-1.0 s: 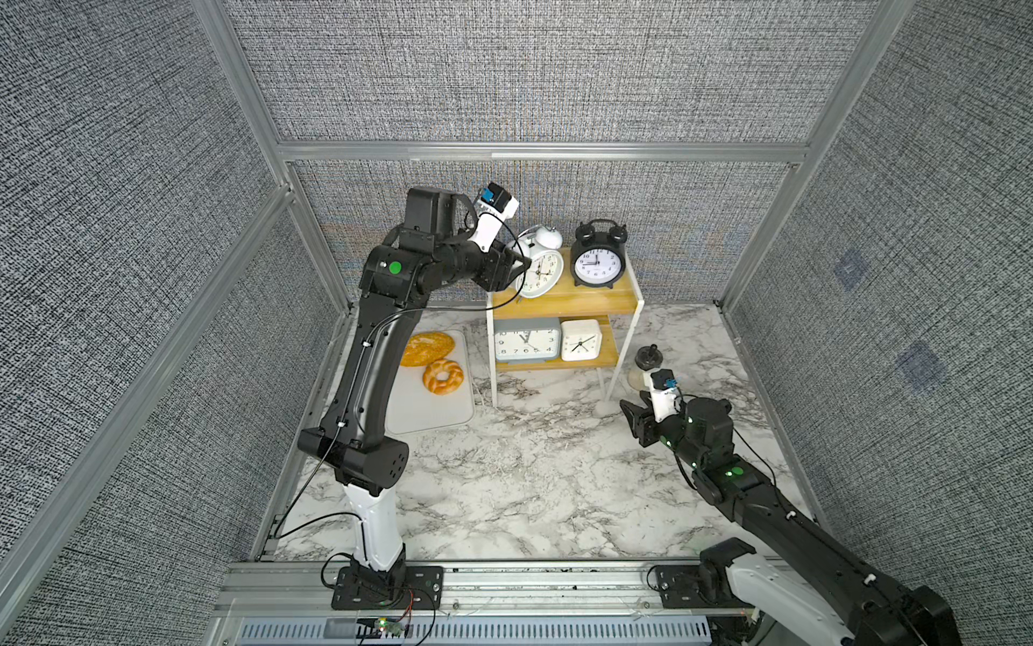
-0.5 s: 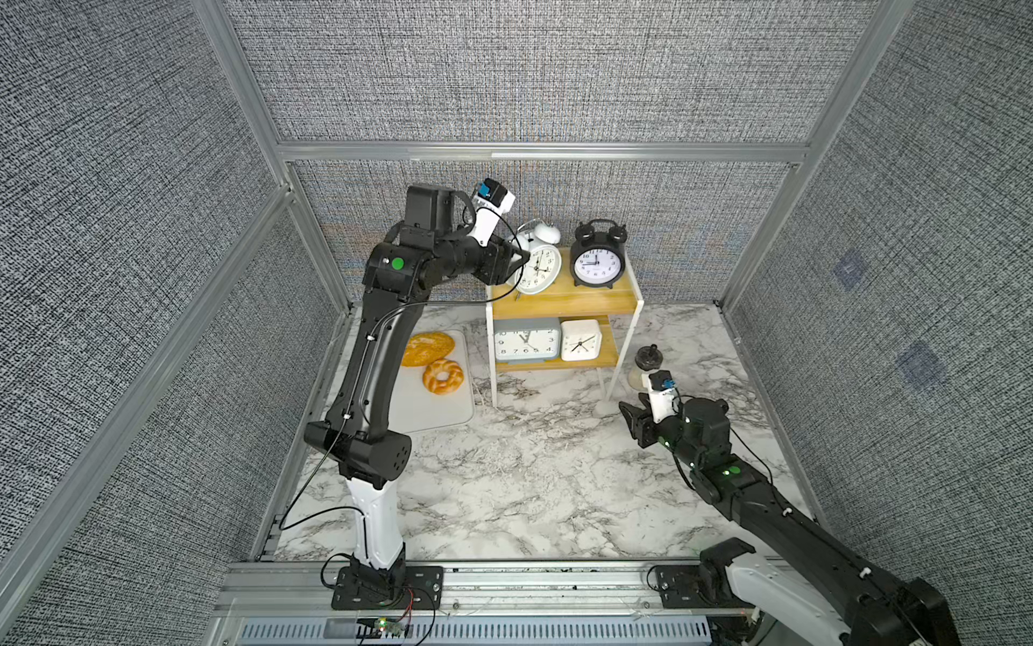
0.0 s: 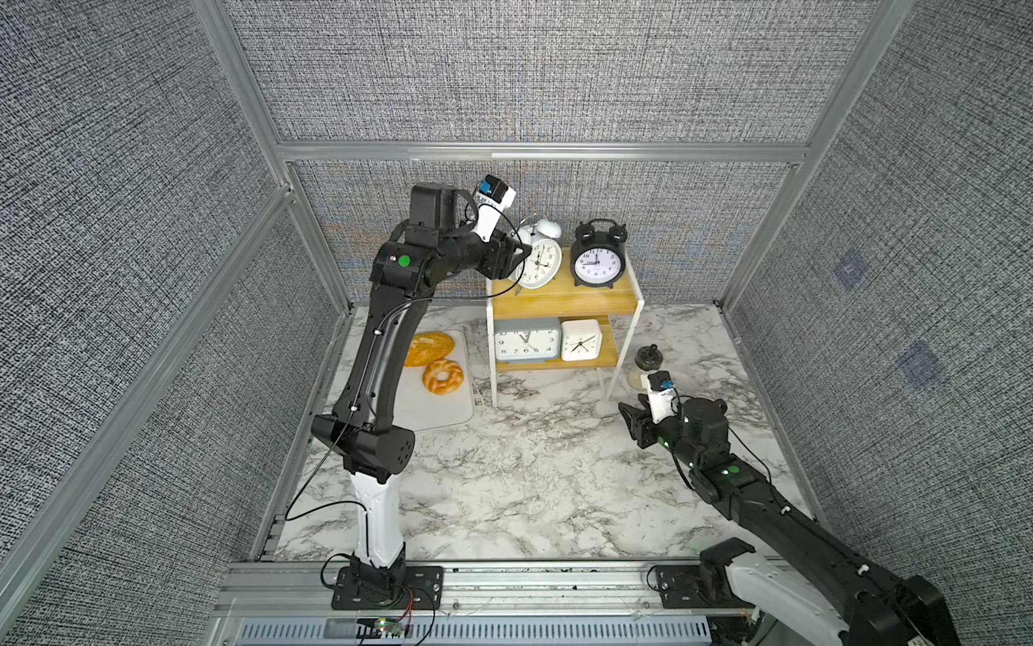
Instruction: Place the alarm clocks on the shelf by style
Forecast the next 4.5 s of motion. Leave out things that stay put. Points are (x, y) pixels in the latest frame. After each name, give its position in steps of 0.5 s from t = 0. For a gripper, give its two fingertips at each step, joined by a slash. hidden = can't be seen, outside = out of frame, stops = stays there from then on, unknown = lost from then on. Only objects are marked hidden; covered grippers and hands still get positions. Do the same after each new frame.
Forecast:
robot's left gripper: (506, 238)/(528, 251) (497, 247)/(526, 264) (489, 257)/(519, 276) (485, 257)/(515, 275) (476, 255)/(508, 273) (473, 266)/(505, 287) (438, 329)/(478, 351) (392, 378)/(436, 383) (380, 397)/(423, 397) (389, 389)/(429, 389)
robot's right gripper: (619, 405)/(638, 397) (619, 406)/(637, 398) (619, 407)/(637, 400) (618, 407)/(637, 400) (618, 408)/(637, 400) (622, 405)/(642, 398) (659, 402)/(688, 402) (686, 403)/(721, 412) (672, 392)/(707, 396) (661, 392)/(696, 393)

